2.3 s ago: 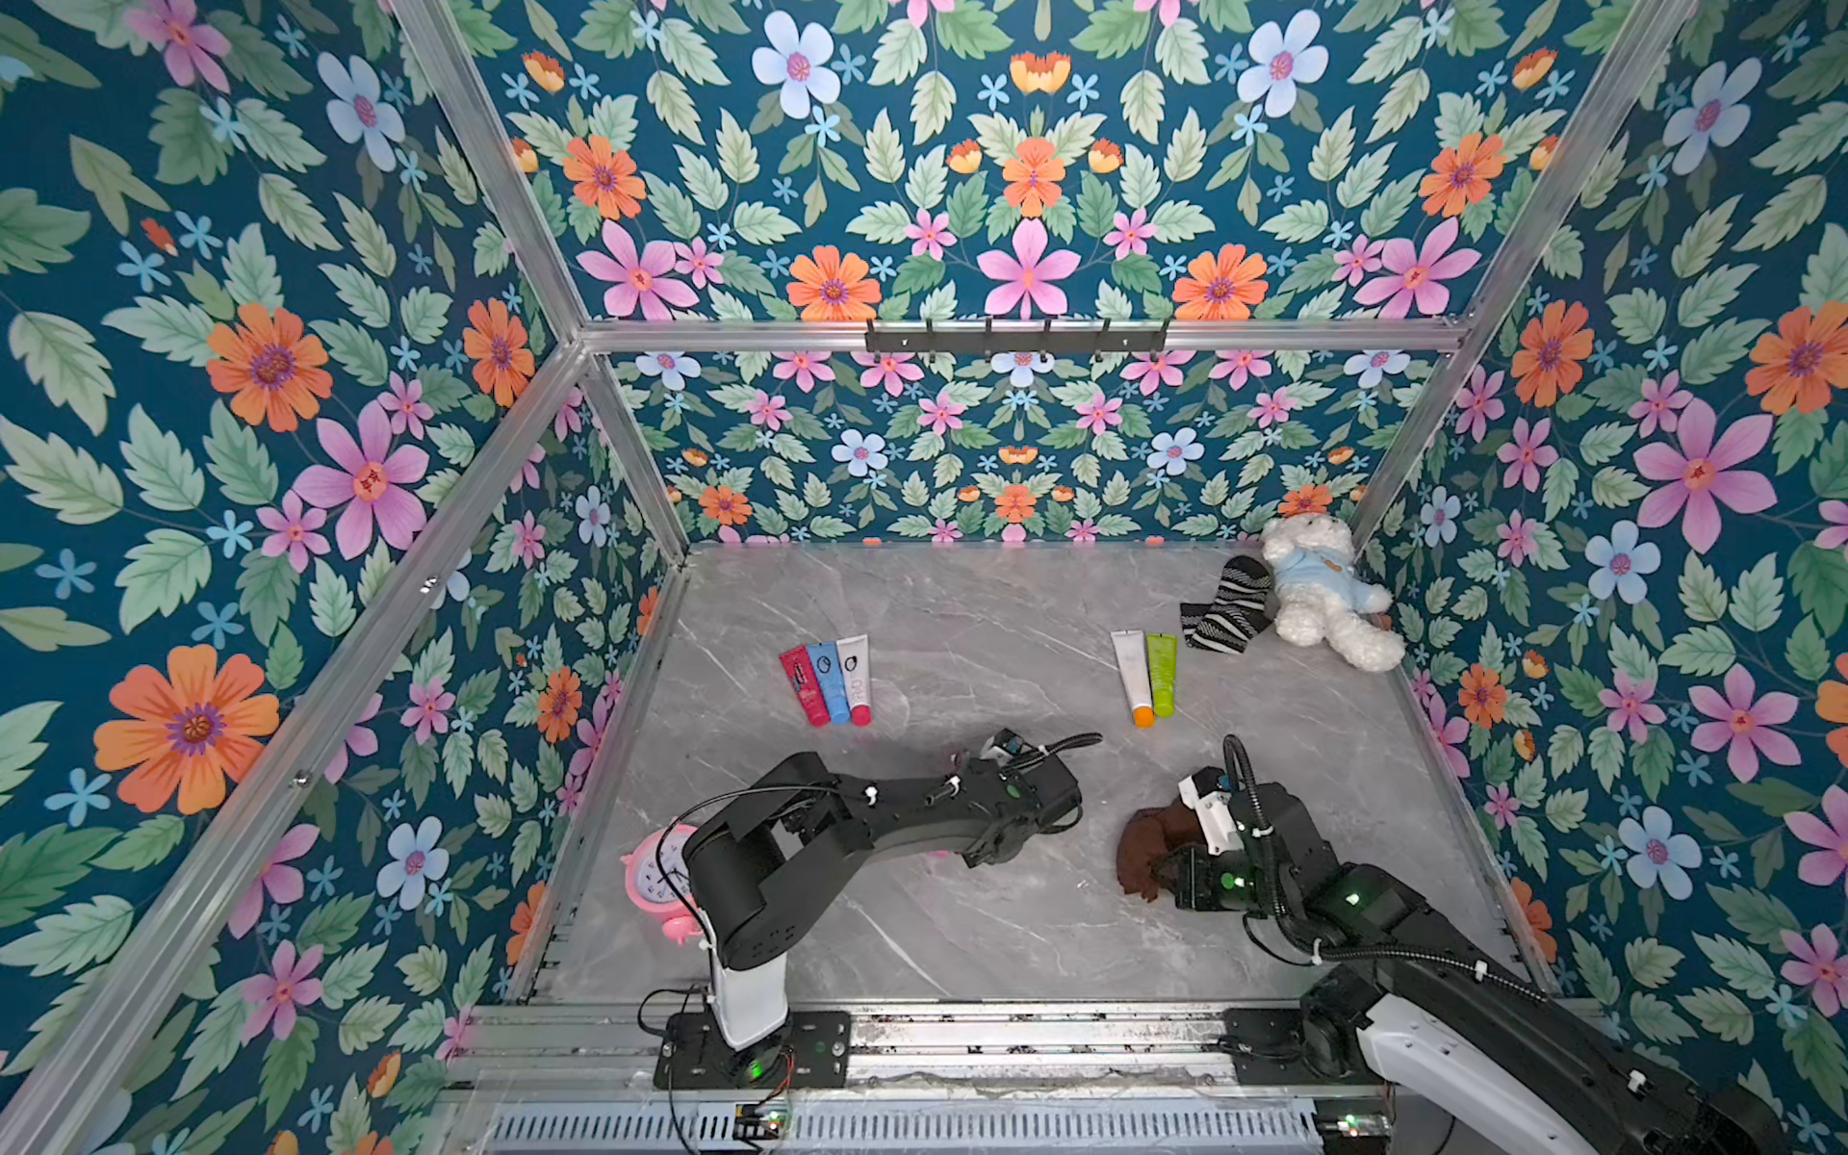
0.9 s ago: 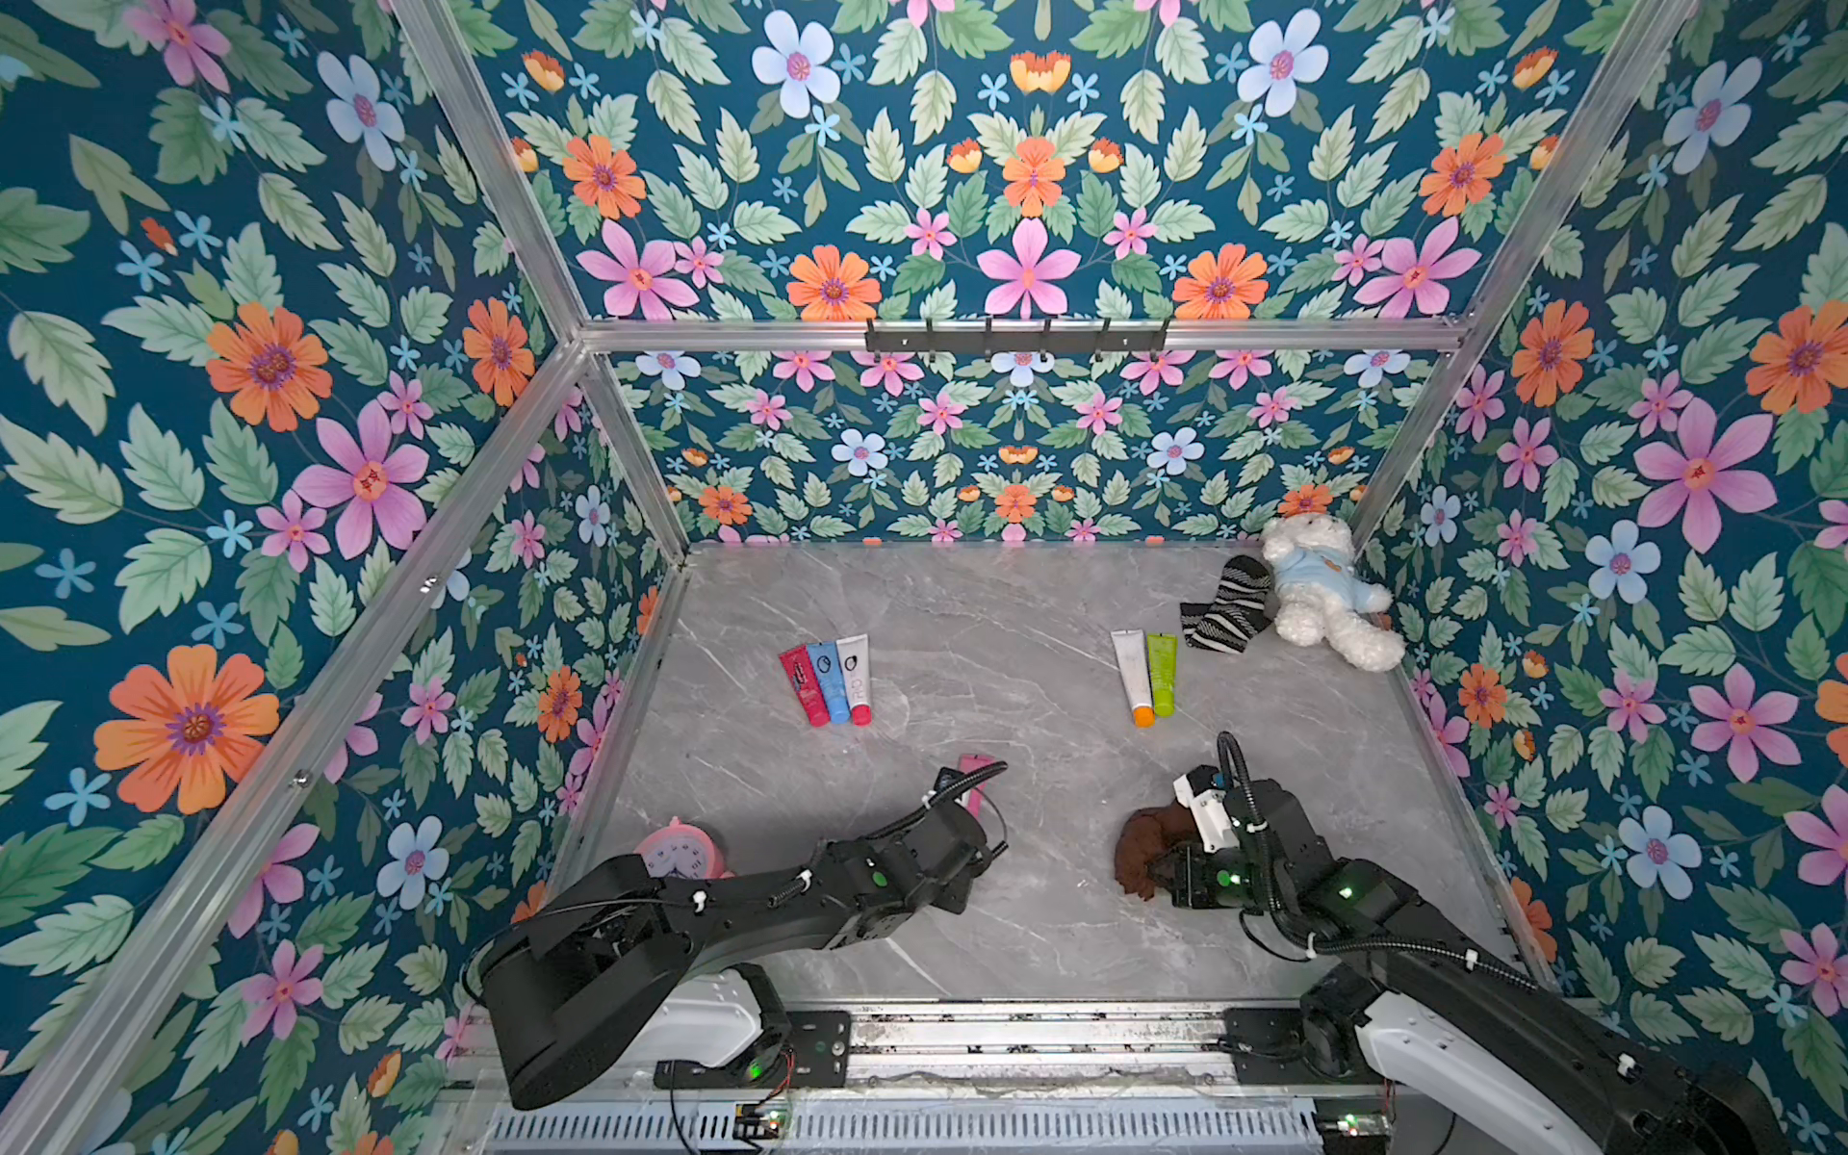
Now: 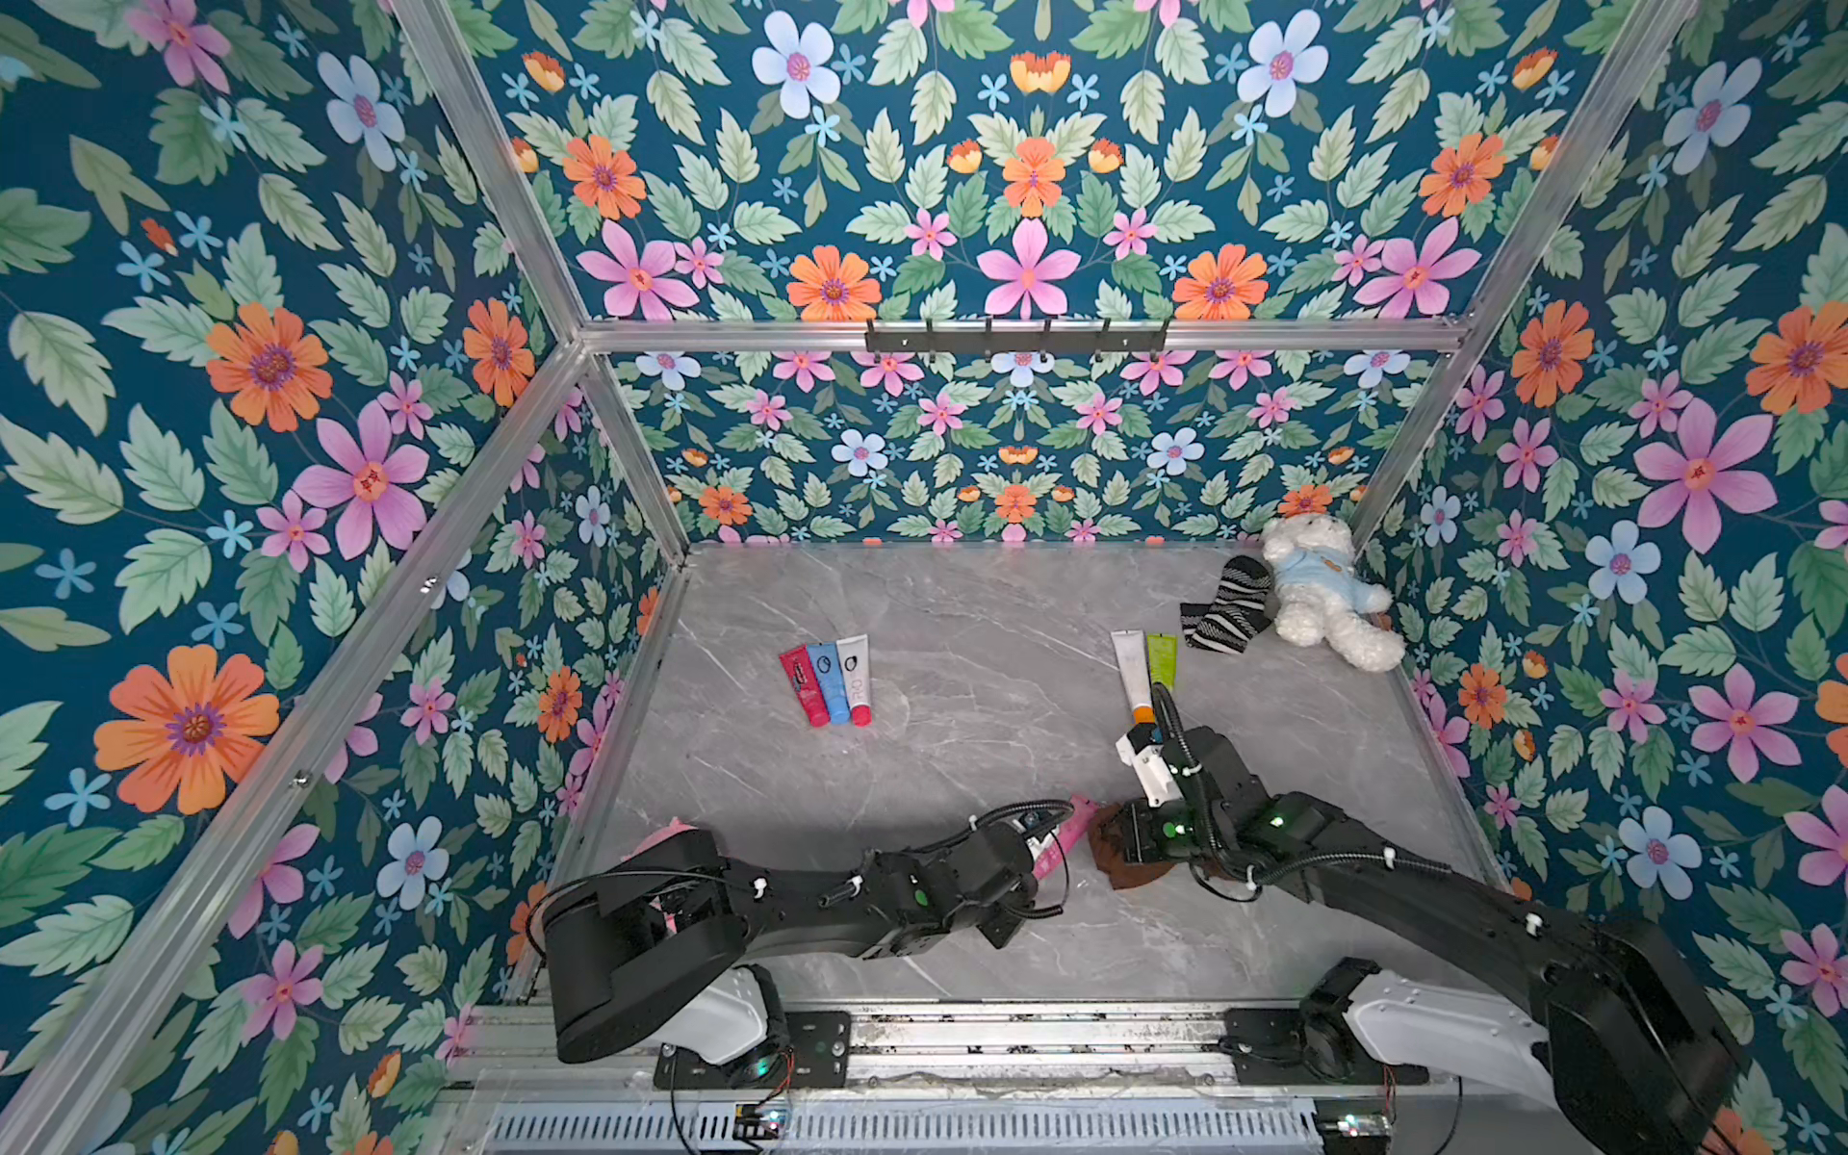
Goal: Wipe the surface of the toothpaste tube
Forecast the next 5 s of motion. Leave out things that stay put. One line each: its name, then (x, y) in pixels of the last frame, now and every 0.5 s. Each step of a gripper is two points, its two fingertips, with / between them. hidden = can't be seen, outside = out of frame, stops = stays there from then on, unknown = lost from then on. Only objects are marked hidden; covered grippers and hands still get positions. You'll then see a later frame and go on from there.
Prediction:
robot's right gripper: (1102, 829)/(1103, 829) (1082, 828)/(1082, 828) (1048, 831)/(1048, 831) (1031, 866)/(1031, 866) (1078, 828)/(1078, 828) (1060, 847)/(1060, 847) (1079, 828)/(1079, 828) (1079, 819)/(1079, 819) (1053, 862)/(1053, 862) (1097, 823)/(1097, 823) (1059, 869)/(1060, 869)

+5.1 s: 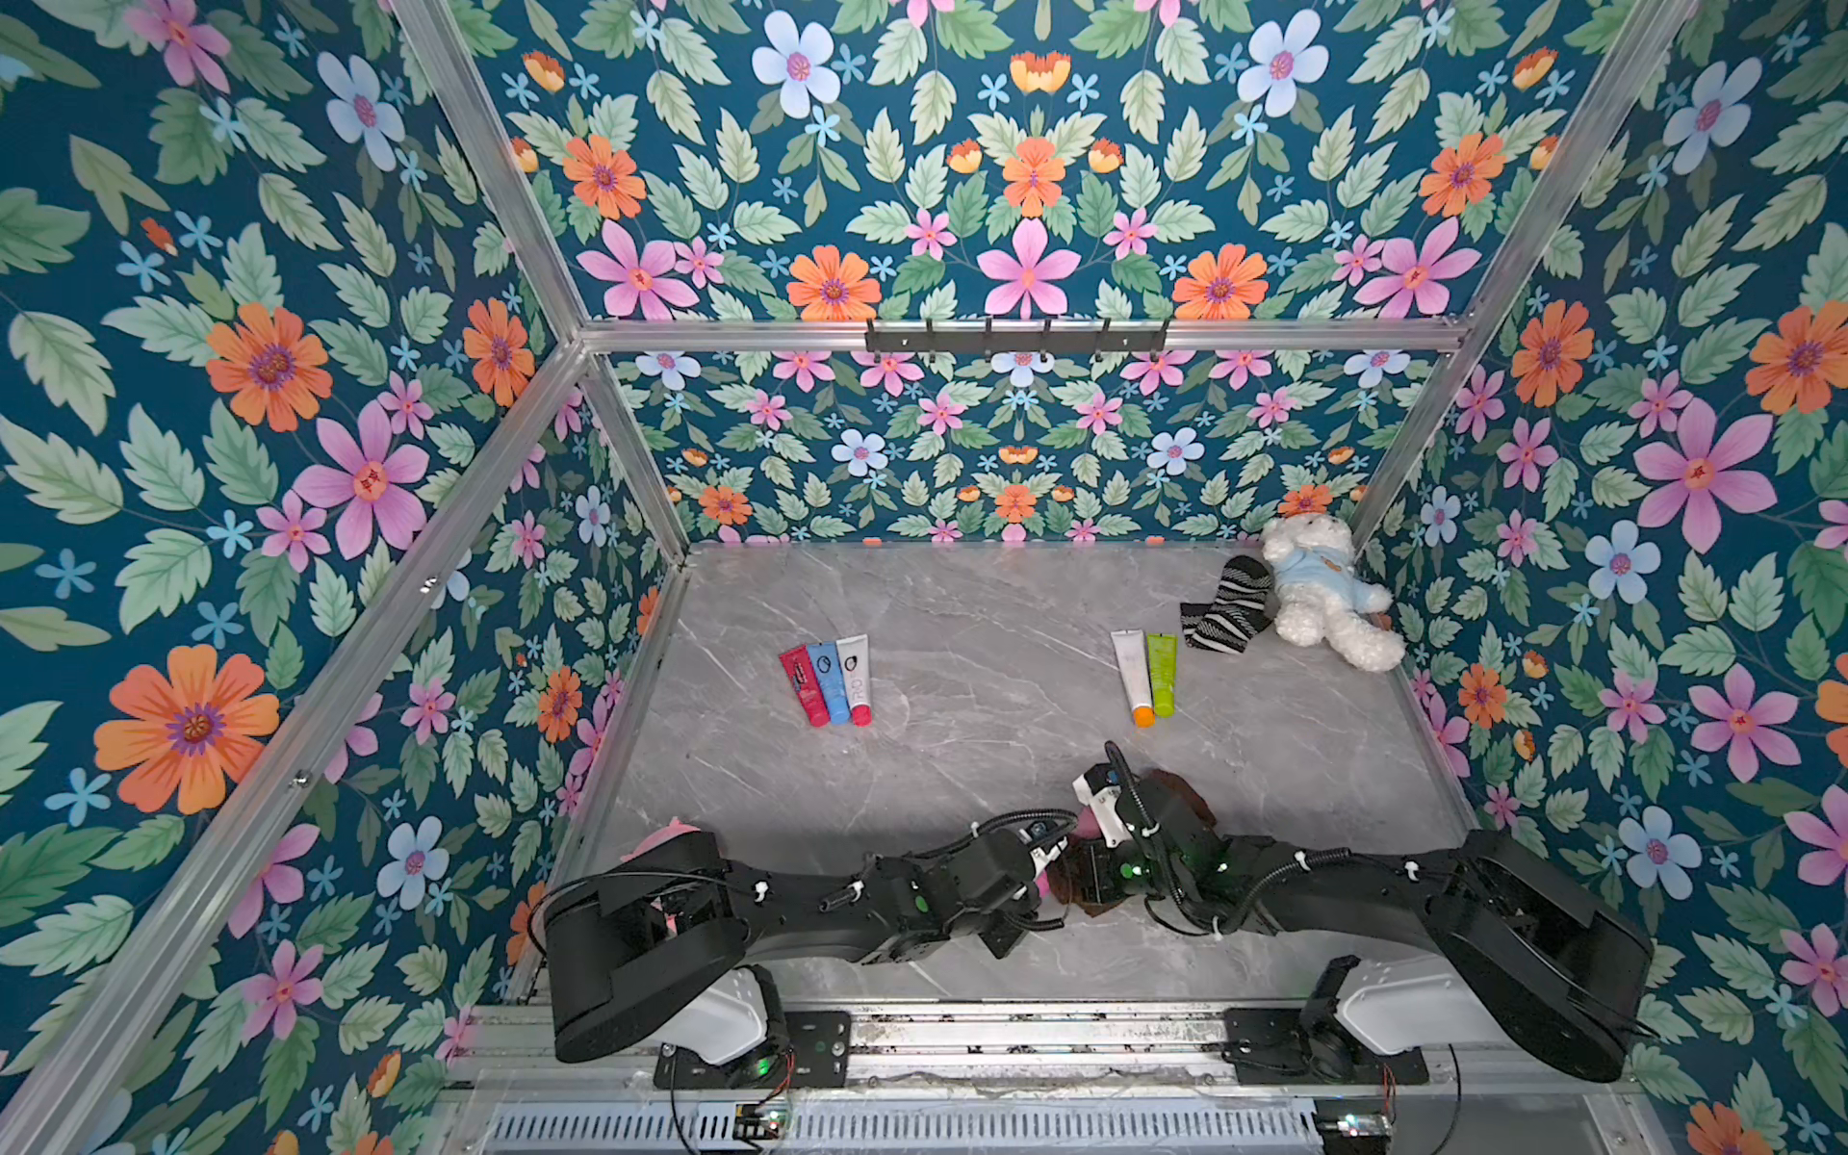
pink toothpaste tube: (1066, 846) (1063, 846) (1063, 848) (1061, 850) (1060, 852) (1059, 841) (1061, 781) (1082, 703) (1103, 688) stops
brown cloth: (1129, 837) (1118, 856) (1129, 848) (1128, 841) (1121, 840) (1137, 845) (1150, 860) stops
robot's left gripper: (1023, 886)/(1035, 900) (1028, 880)/(1040, 893) (1027, 882)/(1039, 895) (1031, 885)/(1042, 898) (1025, 889)/(1037, 902) (1031, 884)/(1043, 898) (1026, 815)/(1042, 823) (1058, 719)/(1073, 720) (1094, 714)/(1109, 714) (1086, 717)/(1124, 717) (1083, 693)/(1094, 692)
robot's right gripper: (1062, 866)/(1062, 866) (1101, 843)/(1101, 843) (1070, 870)/(1071, 870) (1101, 820)/(1102, 820) (1052, 844)/(1052, 844) (1093, 842)/(1093, 842) (1145, 884)/(1145, 884) (1148, 907)/(1148, 907) stops

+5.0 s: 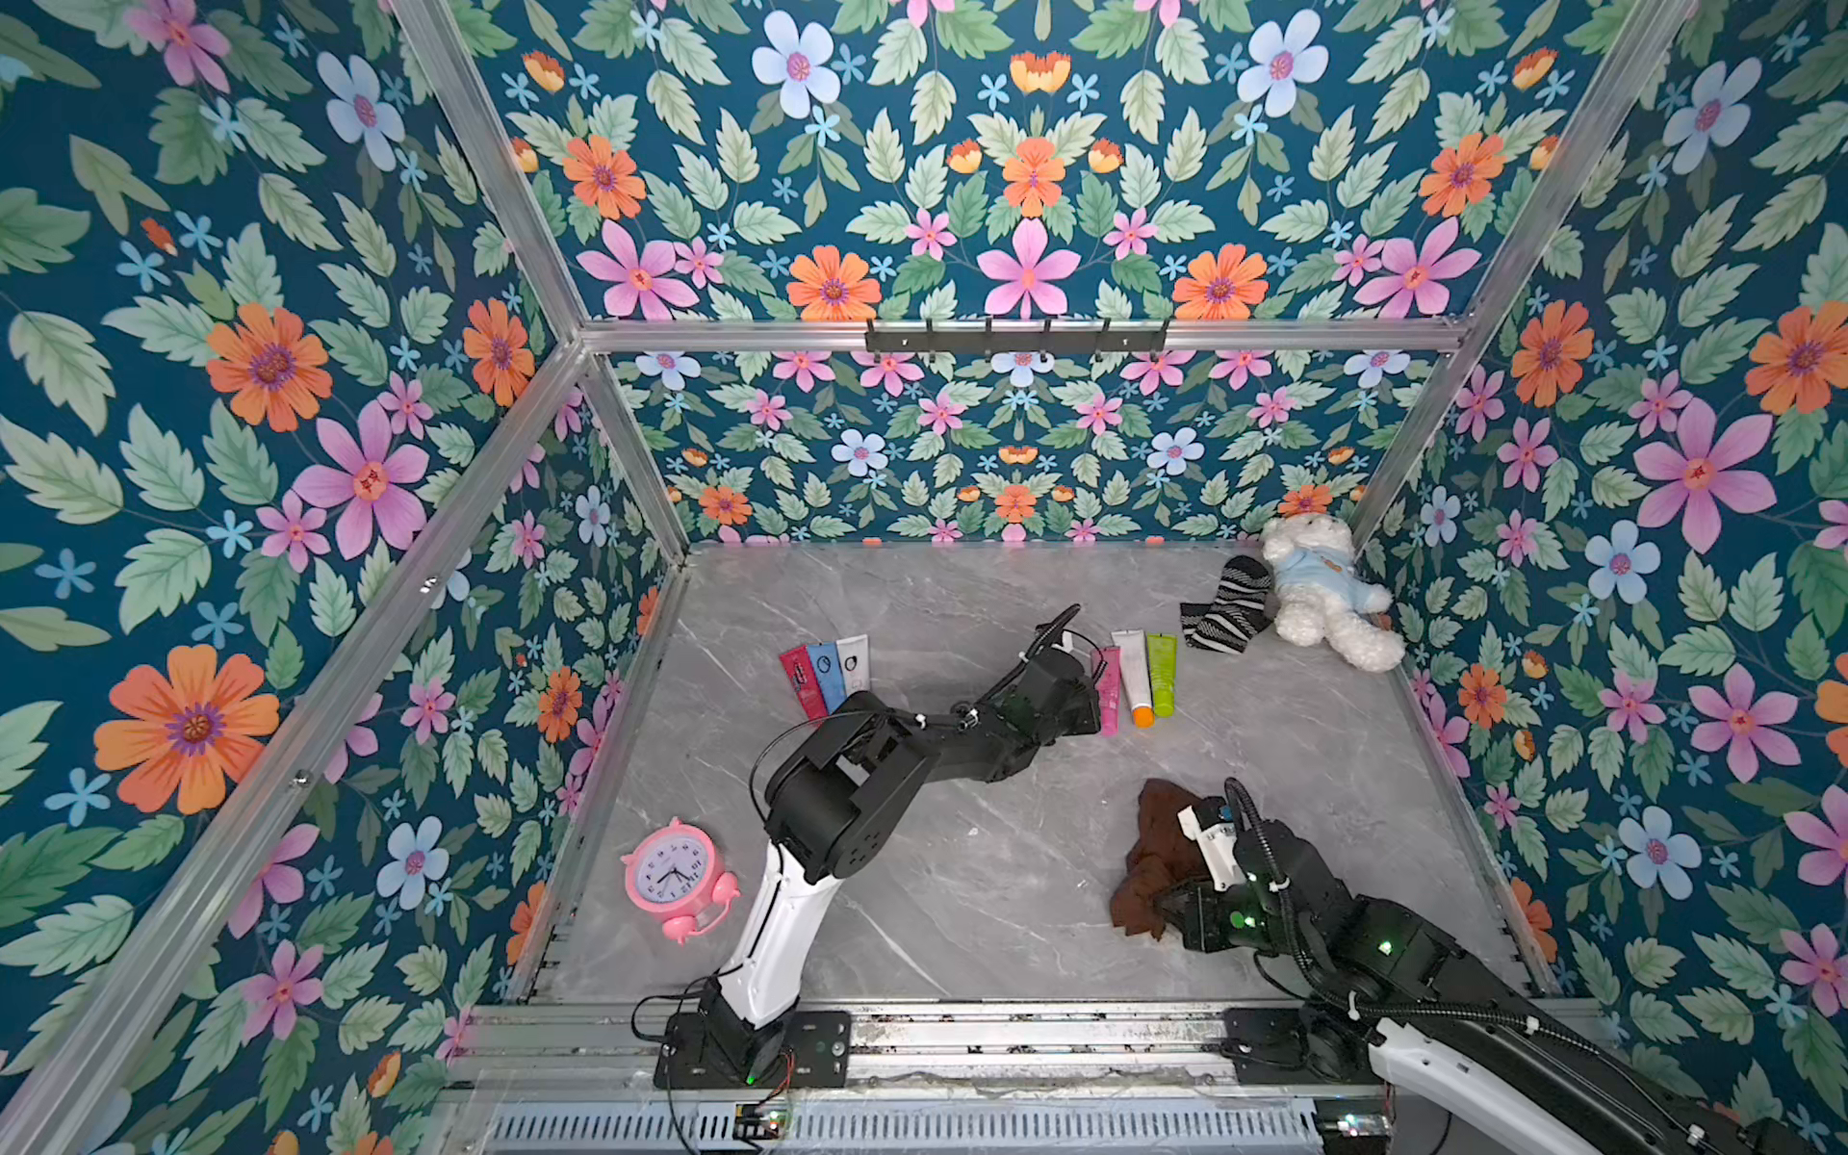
white toothpaste tube with pink cap: (855, 679) (855, 679) (855, 679) (855, 679) hidden hidden hidden (947, 676) (985, 761) (1028, 838) (1038, 850)
brown cloth: (1161, 860) (1161, 860) (1161, 860) (1161, 860) (1161, 860) (1161, 860) (1161, 860) (1161, 860) (1152, 860) (1134, 848) (1116, 845)
robot's left gripper: (1083, 693)/(1094, 692) (1095, 699)/(1099, 699) (1075, 698)/(1093, 697) (922, 688)/(961, 687) (837, 717)/(875, 712) (844, 704)/(870, 700) (854, 712)/(874, 708) (871, 711)/(886, 709) (977, 811)/(991, 818) (1000, 866)/(1013, 877) (1005, 873)/(1017, 886)
robot's right gripper: (1152, 903)/(1153, 903) (1152, 903)/(1153, 903) (1153, 902)/(1153, 902) (1152, 901)/(1153, 901) (1152, 902)/(1152, 902) (1152, 904)/(1152, 904) (1151, 905)/(1151, 905) (1151, 906)/(1151, 906) (1158, 876)/(1158, 876) (1090, 812)/(1091, 812) (1061, 819)/(1061, 819)

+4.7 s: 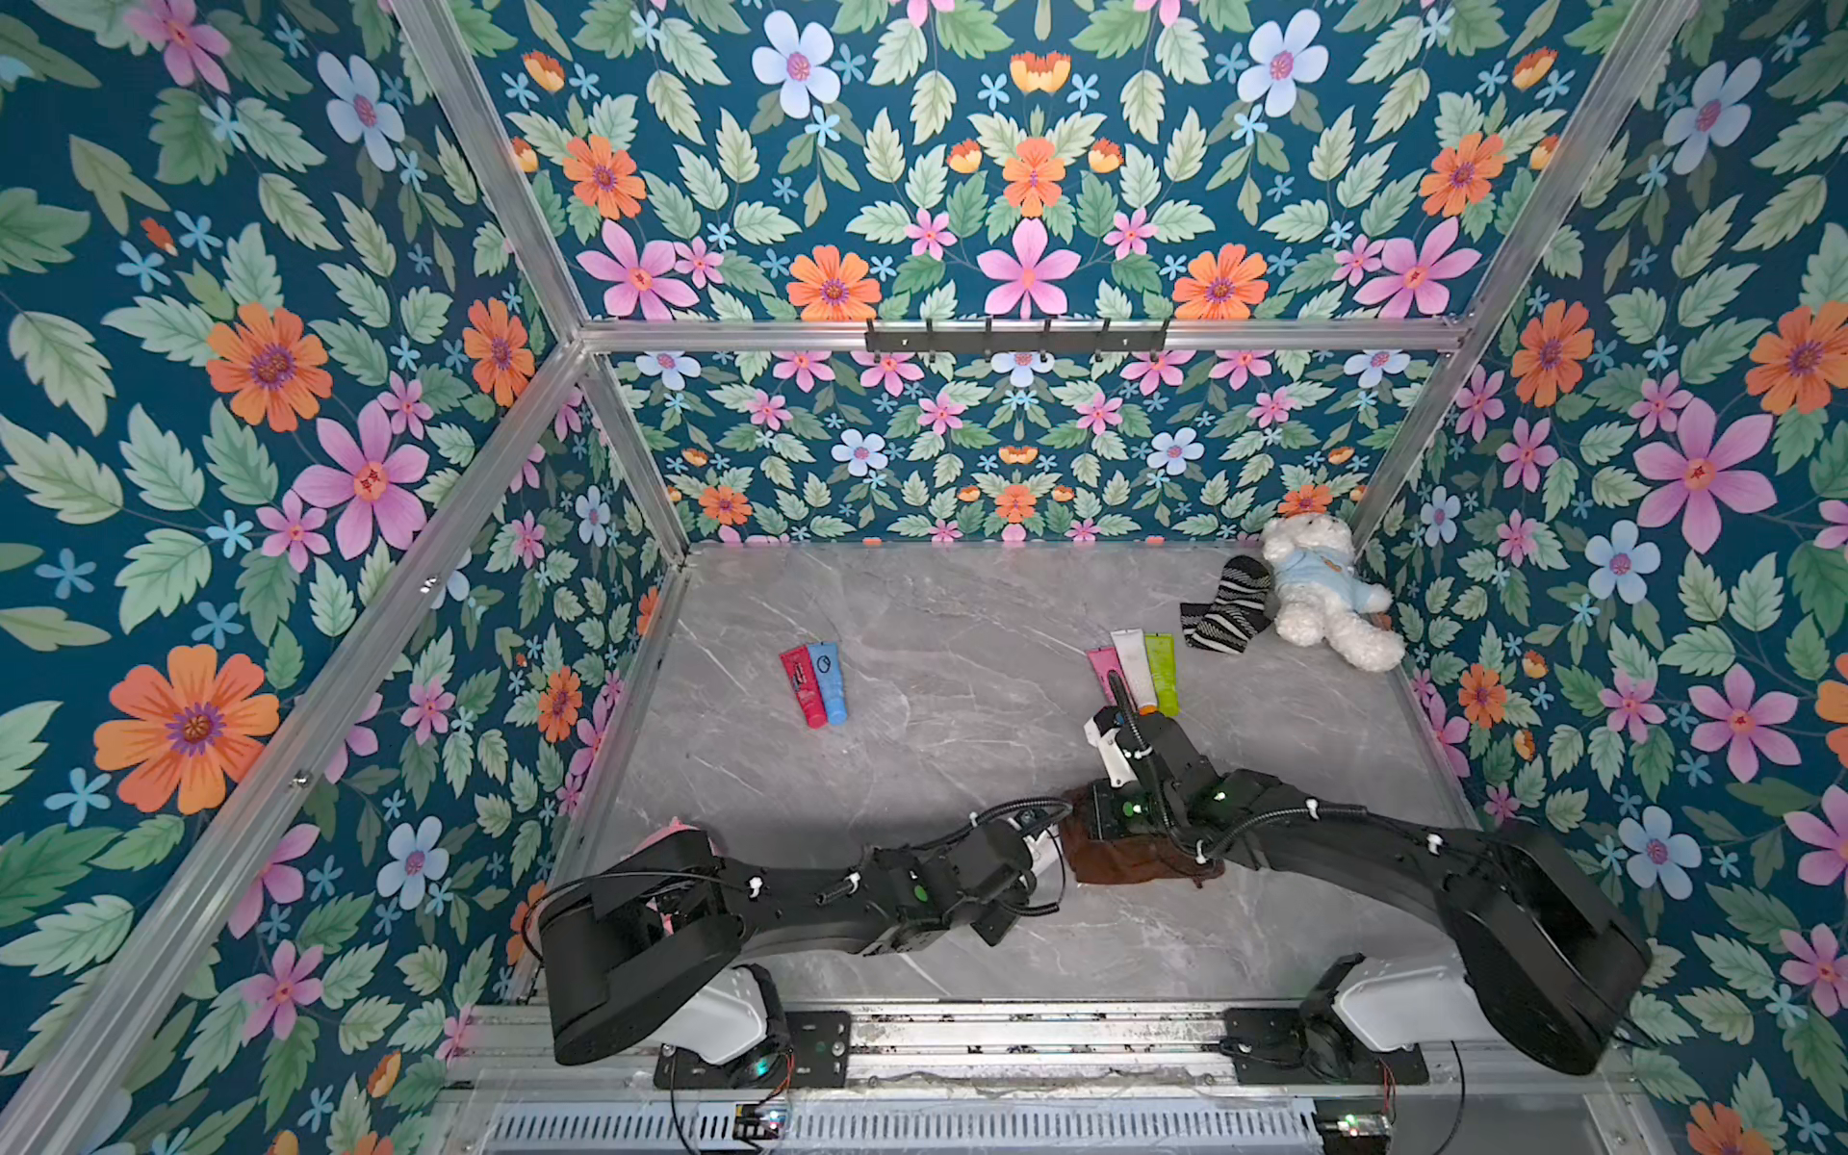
robot's right gripper: (1076, 807)/(1076, 807) (1040, 833)/(1040, 833) (1065, 816)/(1065, 816) (1048, 846)/(1048, 846) (1090, 827)/(1090, 827) (1050, 878)/(1050, 878) (1084, 830)/(1084, 830) (1079, 818)/(1079, 818) (1085, 816)/(1085, 816) (1058, 823)/(1058, 823) (1056, 828)/(1057, 828)

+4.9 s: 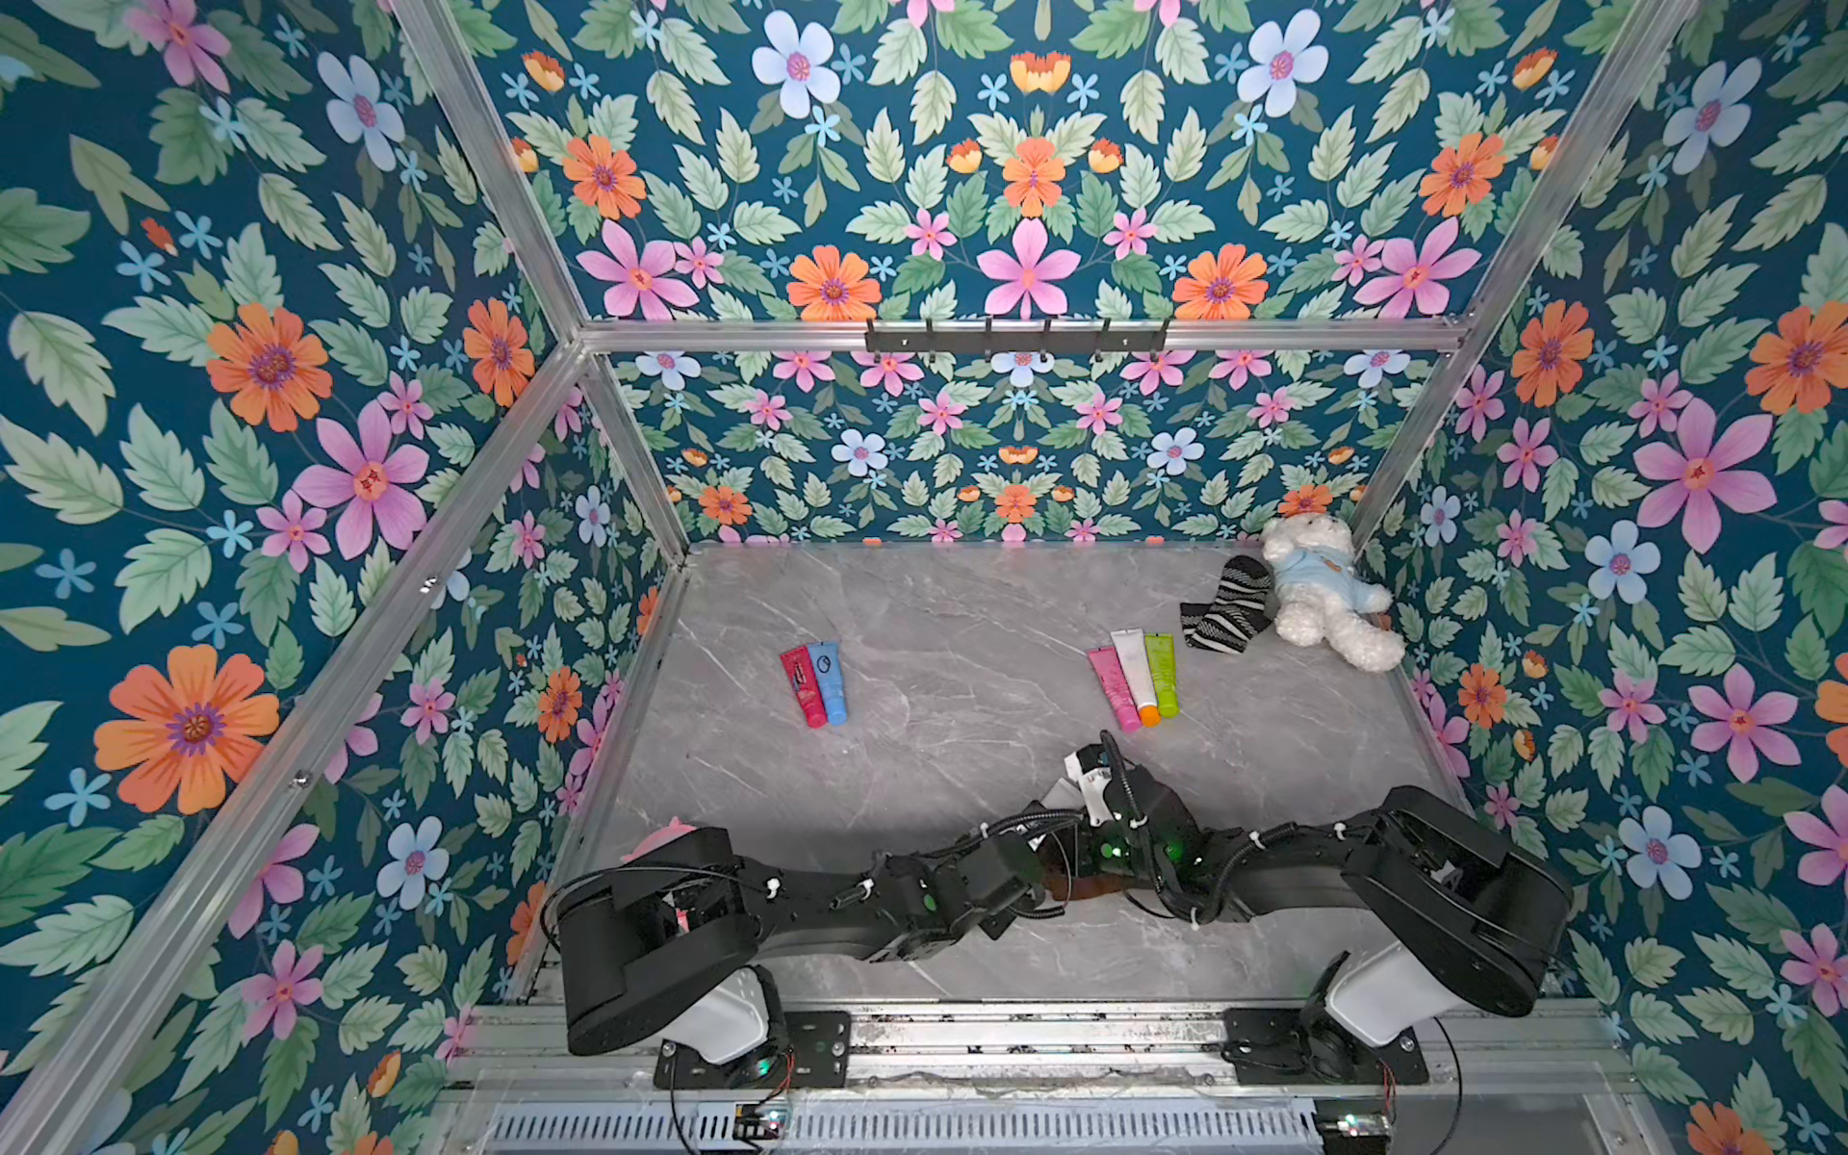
robot's left gripper: (1005, 863)/(1017, 876) (1013, 861)/(1025, 874) (1016, 866)/(1028, 879) (1008, 863)/(1021, 875) (997, 856)/(1032, 871) (972, 780)/(1000, 784) (990, 814)/(1011, 818) (1000, 833)/(1020, 838) (1019, 843)/(1029, 846) (950, 805)/(950, 805) (932, 792)/(933, 793)
robot's right gripper: (1047, 837)/(1047, 837) (1081, 818)/(1081, 818) (1055, 829)/(1056, 829) (1116, 818)/(1116, 818) (1131, 861)/(1131, 861) (1122, 874)/(1122, 874) stops

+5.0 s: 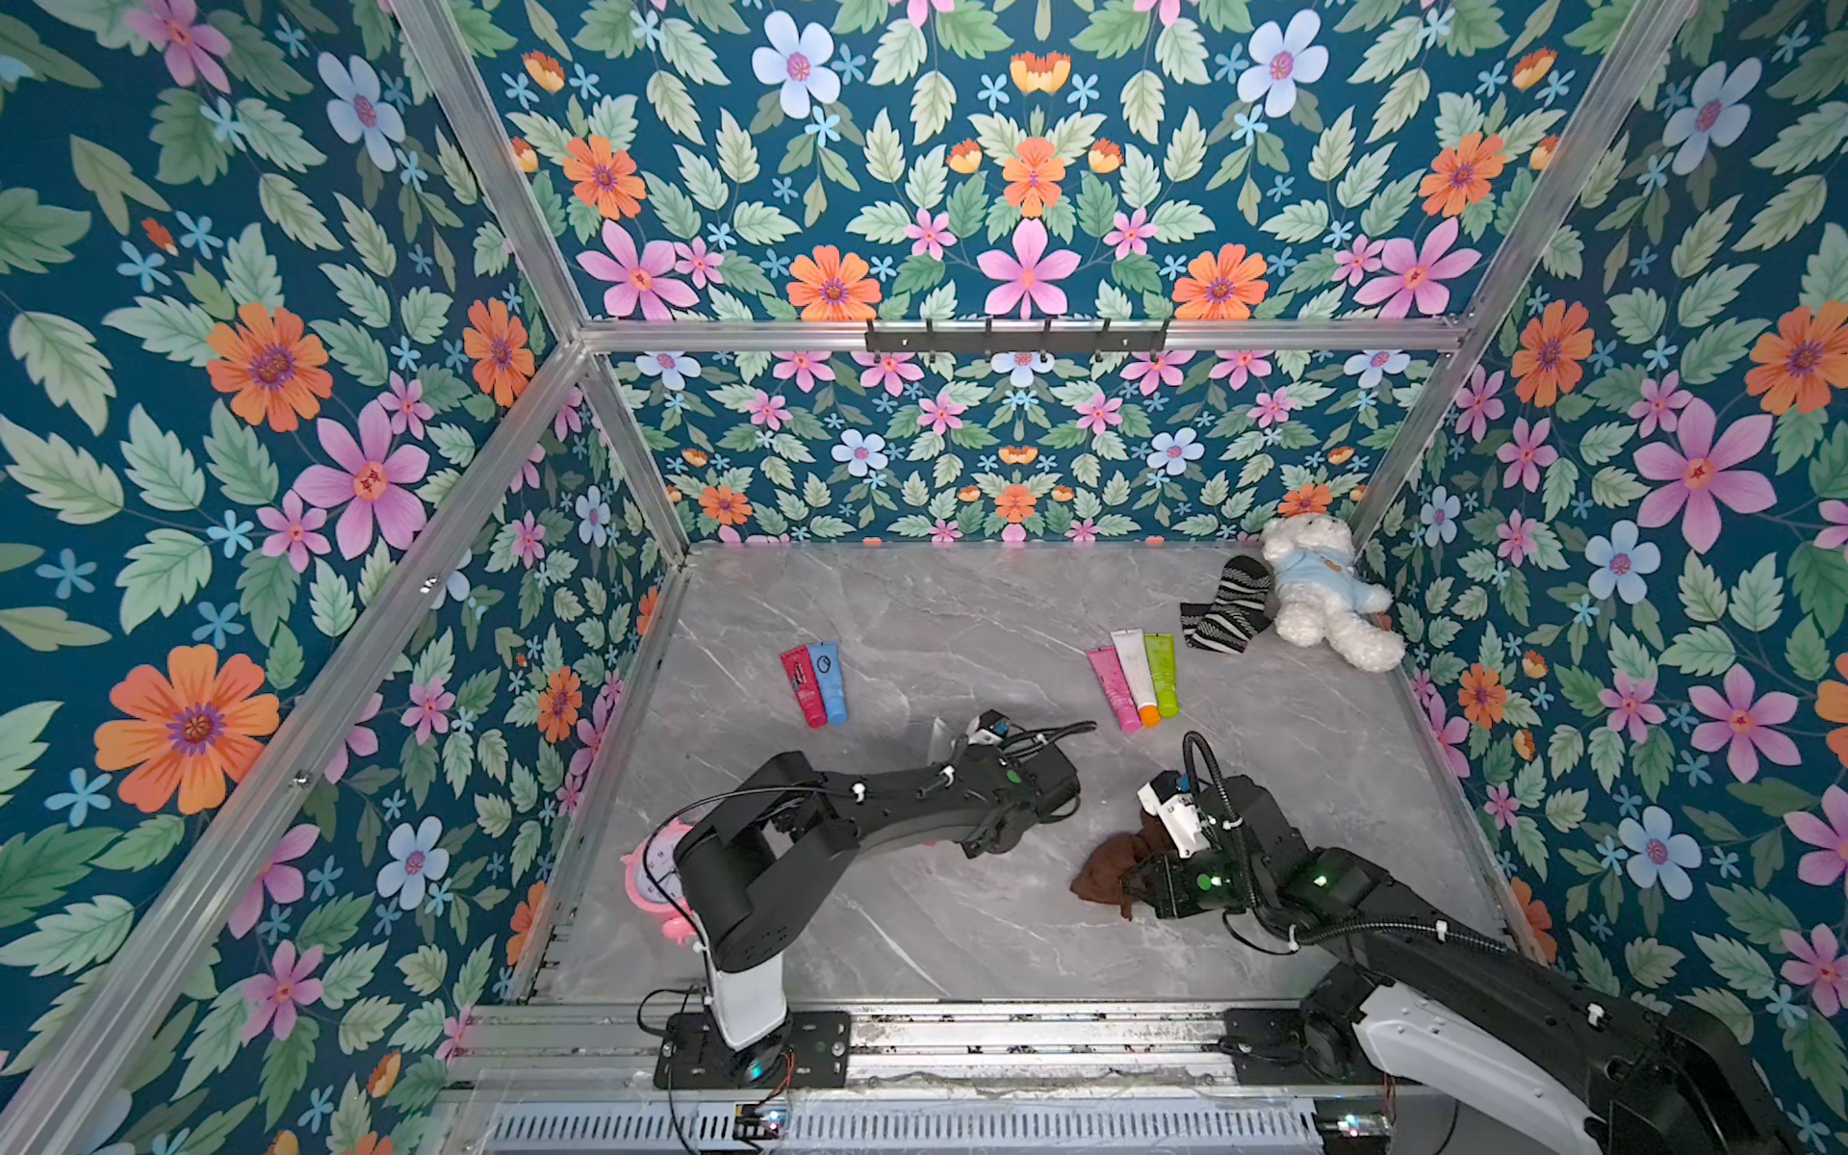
white toothpaste tube with pink cap: hidden hidden hidden (935, 797) (930, 788) (930, 785) (950, 797) (962, 791) (968, 793) stops
robot's left gripper: (932, 792)/(933, 793) (960, 794)/(982, 806) (897, 784)/(927, 785) (920, 801)/(942, 801) (926, 795)/(926, 795) (914, 788)/(914, 788) (931, 796)/(942, 802) (953, 792)/(974, 802) (917, 816)/(968, 826) (924, 842)/(958, 849) (972, 852)/(983, 857)

